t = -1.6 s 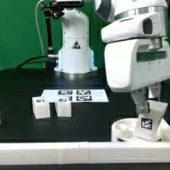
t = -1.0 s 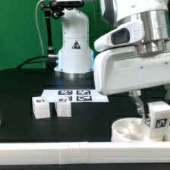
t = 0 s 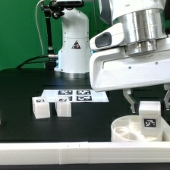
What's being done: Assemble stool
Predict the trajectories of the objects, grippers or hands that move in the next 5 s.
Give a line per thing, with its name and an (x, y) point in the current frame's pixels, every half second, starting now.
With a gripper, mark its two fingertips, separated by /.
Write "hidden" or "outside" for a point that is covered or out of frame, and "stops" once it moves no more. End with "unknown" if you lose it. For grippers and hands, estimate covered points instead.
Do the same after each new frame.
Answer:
gripper: (140, 112)/(160, 110) (142, 110)/(158, 111) (148, 108)/(154, 111) (151, 108)/(155, 112) (150, 95)/(166, 96) (144, 97)/outside (138, 97)/outside (136, 98)/outside (142, 100)/(168, 94) (144, 103)/(159, 97) (156, 110)/(154, 103)

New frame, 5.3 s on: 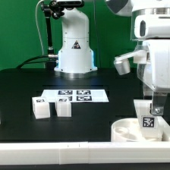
white stool leg: (147, 121) (148, 121) (147, 121) (148, 121) (153, 121) (155, 120) (155, 120) (156, 121) (157, 121) (158, 122) (158, 122)
round white stool seat: (137, 134) (137, 134) (137, 134) (137, 134) (137, 133) (137, 133) (137, 133) (137, 133) (136, 130) (135, 128) (134, 127)
gripper: (156, 114)/(148, 106) (152, 113)/(148, 109) (150, 113)/(149, 108) (146, 112)/(154, 109) (145, 111)/(162, 110) (147, 110)/(167, 110) (147, 110)/(166, 111) (148, 109)/(163, 112) (155, 108)/(161, 112) (166, 107)/(166, 111) (168, 106)/(164, 112)

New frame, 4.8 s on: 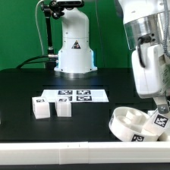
white stool leg: (158, 122) (158, 121) (157, 120) stops
round white stool seat: (134, 126) (134, 129) (135, 131) (135, 132) stops
gripper: (168, 106)/(165, 111) (168, 104)/(164, 113) (153, 85)/(152, 90) (151, 86)/(151, 92) (133, 90)/(138, 96) (125, 91)/(134, 96) (97, 95)/(110, 99) (87, 97)/(112, 100) (80, 100)/(113, 100) (84, 104)/(116, 103) (41, 108)/(73, 107)

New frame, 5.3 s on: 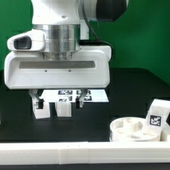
white stool leg: (63, 106) (63, 106) (63, 106) (63, 106) (63, 106) (63, 106) (63, 106) (63, 106) (63, 106) (63, 103) (66, 95)
gripper: (42, 108)/(74, 108) (43, 111)/(73, 111) (49, 110)/(77, 109) (50, 108)/(78, 107) (50, 108)/(78, 107) (50, 109)/(76, 108) (50, 111)/(76, 110) (50, 113)/(76, 112) (56, 113)/(69, 112) (54, 112)/(67, 111) (58, 100)/(72, 99)

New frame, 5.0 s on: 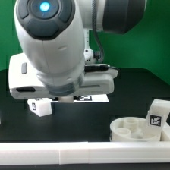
white stool leg: (66, 95) (70, 96) (76, 92) (79, 95) (86, 93) (94, 97) (108, 100) (124, 103) (128, 107) (127, 108) (124, 110)
gripper: (58, 100)/(72, 99) (56, 106)/(71, 105) (67, 94)/(83, 93) (67, 95)/(84, 94) (82, 82)/(100, 81) (88, 83)/(106, 84) (98, 84)/(115, 85) (120, 86)/(136, 88) (127, 91)/(142, 93) (124, 93)/(139, 95) (121, 97)/(136, 98)

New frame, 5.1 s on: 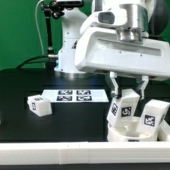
white stool leg: (152, 119) (150, 119) (148, 119) stops
round white stool seat: (133, 131) (131, 131) (129, 131) stops
white stool leg: (123, 111) (121, 112) (119, 113) stops
gripper: (120, 98)/(135, 99) (117, 99)/(132, 101) (111, 95)/(139, 99) (108, 81)/(139, 84) (107, 83)/(138, 85) (110, 83)/(141, 83) (114, 84)/(143, 82) (113, 88)/(139, 83) (115, 90)/(131, 83) (120, 95)/(123, 85) (123, 106)/(115, 92)

